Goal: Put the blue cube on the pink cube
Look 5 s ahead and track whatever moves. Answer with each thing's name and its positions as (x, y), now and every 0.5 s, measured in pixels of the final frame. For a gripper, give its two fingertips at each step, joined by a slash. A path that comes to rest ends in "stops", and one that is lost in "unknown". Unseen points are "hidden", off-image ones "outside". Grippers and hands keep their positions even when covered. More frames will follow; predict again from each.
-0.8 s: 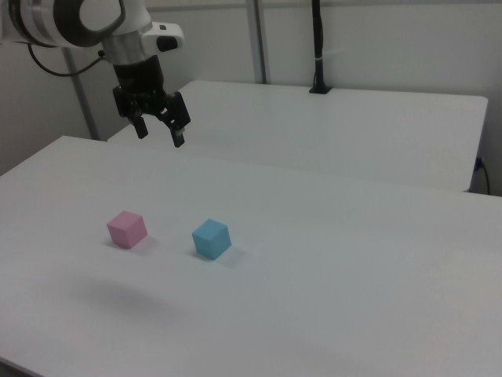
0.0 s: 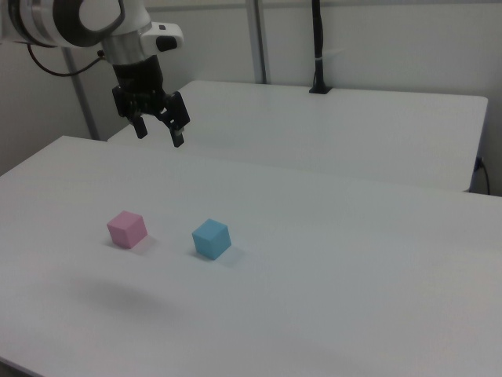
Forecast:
blue cube: (212, 239) (212, 239) (212, 239) (212, 239) (212, 239) (202, 231) (187, 219) (171, 210) (153, 210) (134, 210) (120, 210)
gripper: (177, 144)/(144, 136) (178, 145)/(144, 138) (199, 181)/(163, 174) (216, 215)/(186, 205) (215, 230)/(188, 220) (219, 235)/(193, 226) (214, 242)/(194, 235) (157, 204)/(142, 199) (115, 208)/(101, 204) (118, 209)/(104, 206) (125, 211)/(104, 205)

